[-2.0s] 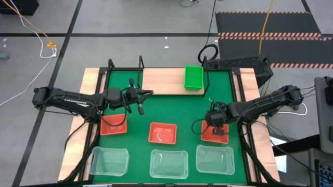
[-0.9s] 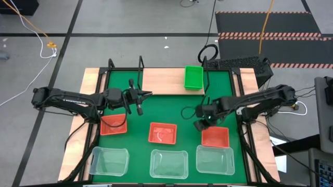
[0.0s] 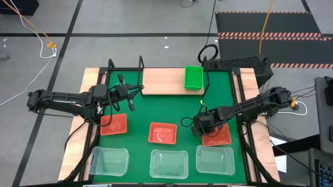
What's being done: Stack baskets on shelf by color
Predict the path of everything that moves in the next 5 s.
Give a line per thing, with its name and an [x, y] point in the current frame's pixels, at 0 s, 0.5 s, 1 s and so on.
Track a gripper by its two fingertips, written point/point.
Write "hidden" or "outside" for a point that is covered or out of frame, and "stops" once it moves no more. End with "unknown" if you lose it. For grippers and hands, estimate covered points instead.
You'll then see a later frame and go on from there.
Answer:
red plastic basket: [216, 135] [216, 133] [189, 129] [173, 102] [174, 88] [174, 73] [174, 77] [175, 80] stops
robot's right gripper: [199, 134]/[203, 134] [202, 136]/[203, 136] [185, 132]/[185, 132] [177, 112]/[177, 112] [167, 84]/[167, 84] [170, 83]/[170, 83] [171, 87]/[171, 87] [169, 90]/[169, 89] [169, 91]/[169, 89] [168, 93]/[166, 88] [176, 127]/[171, 124]

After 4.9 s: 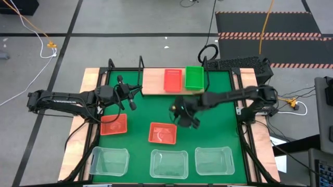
red plastic basket: [163, 133] [163, 133] [164, 133] [161, 123] [162, 81] [169, 70] [174, 72] [175, 75] [175, 77] stops
robot's right gripper: [178, 124]/[173, 121] [178, 133]/[174, 130] [177, 131]/[173, 129] [173, 130]/[173, 129] [174, 86]/[174, 86] [173, 69]/[173, 69] [178, 77]/[178, 77] [178, 82]/[178, 82] [178, 89]/[178, 87] [177, 92]/[176, 89] [166, 90]/[166, 86]

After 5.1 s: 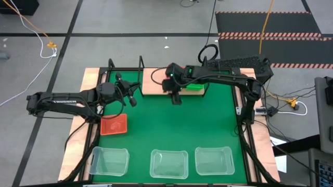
robot's left gripper: [140, 83]/[141, 84] [137, 91]/[138, 93] [127, 94]/[128, 95] [127, 97]/[127, 98] [123, 98]/[124, 99] [124, 99]/[125, 100] [132, 101]/[133, 102] stops
robot's right gripper: [164, 97]/[164, 92] [151, 116]/[149, 112] [136, 116]/[134, 111] [128, 123]/[126, 119] [126, 125]/[124, 121] [129, 129]/[126, 125] stops

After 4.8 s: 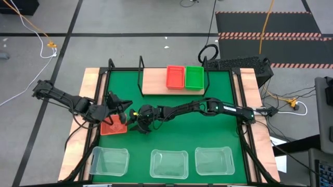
red plastic basket: [113, 125] [113, 125] [113, 125] [113, 125] [113, 125] [119, 123] [130, 120] [146, 102] [163, 81] [177, 66] [175, 72]
robot's left gripper: [132, 102]/[133, 103] [132, 101]/[133, 102] [135, 105]/[136, 106] [135, 103]/[135, 104] [135, 101]/[135, 102] [135, 102]/[135, 103] [134, 102]/[135, 103] [129, 98]/[130, 99] [127, 96]/[127, 97] [126, 94]/[127, 96] [127, 92]/[127, 93]
robot's right gripper: [129, 130]/[125, 125] [129, 130]/[125, 126] [127, 127]/[122, 122] [128, 129]/[123, 124] [128, 128]/[123, 123] [130, 127]/[127, 125] [136, 129]/[135, 129] [151, 124]/[151, 124] [167, 78]/[167, 78] [172, 73]/[172, 73] [171, 80]/[171, 80]

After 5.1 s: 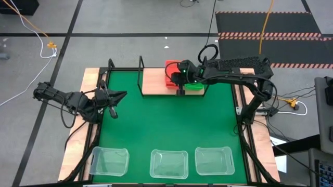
clear plastic container: [214, 161] [214, 161] [214, 161] [214, 161] [214, 161] [214, 161] [214, 161] [214, 161] [214, 144] [212, 135] [209, 131]
robot's left gripper: [127, 92]/[127, 93] [127, 92]/[127, 93] [127, 92]/[127, 93] [127, 92]/[127, 93] [129, 92]/[130, 93] [138, 84]/[139, 86] [137, 79]/[138, 80] stops
robot's right gripper: [170, 81]/[170, 81] [171, 84]/[171, 84] [169, 86]/[169, 82] [168, 92]/[168, 87] [172, 128]/[171, 122] [204, 143]/[202, 138] [203, 146]/[202, 143] [196, 148]/[194, 146] [200, 138]/[200, 138] [203, 104]/[203, 104] [206, 125]/[206, 119]

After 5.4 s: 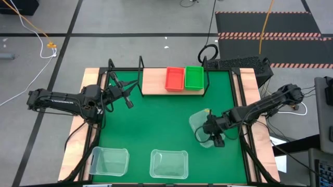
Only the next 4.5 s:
clear plastic container: [207, 128] [206, 128] [206, 128] [191, 139] [170, 114] [152, 75] [155, 67] [155, 71] [155, 75] [155, 77]
clear plastic container: [169, 164] [169, 164] [169, 164] [164, 167] [161, 168] stops
robot's left gripper: [138, 81]/[139, 82] [138, 81]/[139, 82] [138, 81]/[139, 82] [138, 81]/[139, 82] [136, 81]/[136, 82] [129, 79]/[130, 80] stops
robot's right gripper: [207, 139]/[206, 134] [212, 139]/[211, 135] [216, 144]/[215, 140] [205, 146]/[205, 146] [185, 130]/[185, 130] [155, 88]/[155, 88] [155, 83]/[155, 83] [155, 87]/[155, 87] [156, 86]/[156, 85] [152, 85]/[153, 81]

